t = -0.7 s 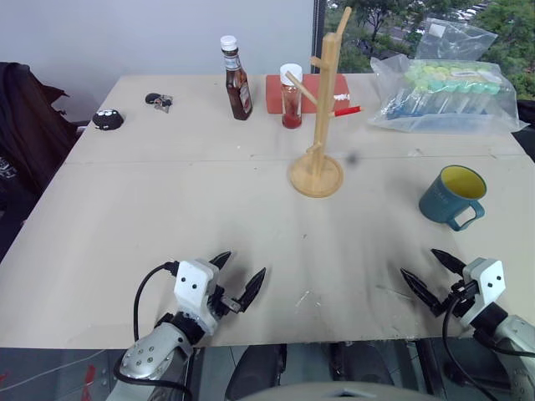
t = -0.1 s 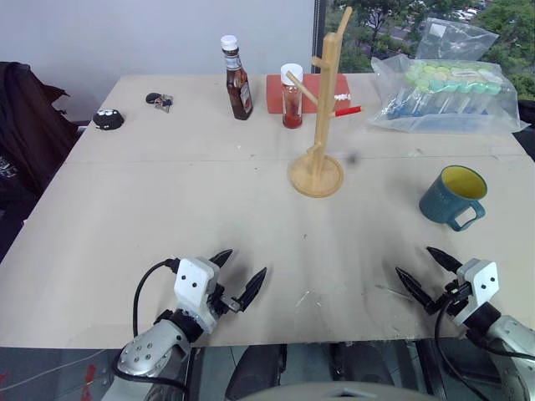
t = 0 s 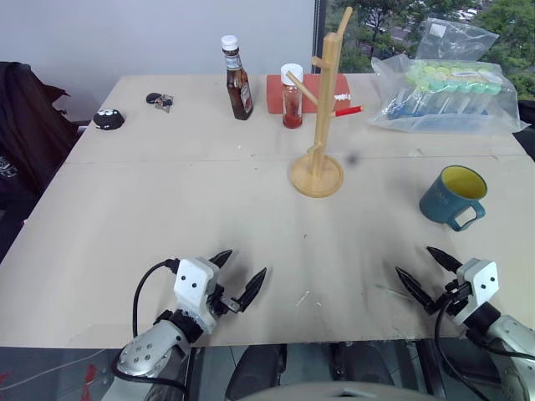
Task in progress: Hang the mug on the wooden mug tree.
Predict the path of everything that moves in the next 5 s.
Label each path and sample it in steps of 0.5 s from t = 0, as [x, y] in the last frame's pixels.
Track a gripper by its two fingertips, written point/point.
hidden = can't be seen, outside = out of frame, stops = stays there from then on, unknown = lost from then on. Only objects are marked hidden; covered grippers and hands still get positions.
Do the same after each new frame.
teal mug with yellow interior: [452, 196] [452, 196] [452, 196] [453, 196] [456, 196] [455, 193] [424, 159] [387, 124] [361, 133] [348, 137] [344, 142]
left gripper: [232, 249]/[267, 267] [258, 237]/[285, 267] [284, 225]/[304, 267] [298, 214]/[314, 262] [295, 211]/[312, 258] [291, 209]/[309, 254] [276, 191]/[304, 228] [259, 166]/[301, 193] [255, 163]/[300, 190] [254, 175]/[298, 201] [237, 231]/[273, 248]
right gripper: [395, 267]/[426, 246] [414, 249]/[449, 237] [433, 231]/[471, 228] [451, 218]/[483, 221] [459, 215]/[477, 217] [467, 207]/[475, 207] [445, 157]/[451, 153] [402, 102]/[404, 96] [368, 105]/[369, 94] [364, 127]/[368, 98] [399, 200]/[415, 174]

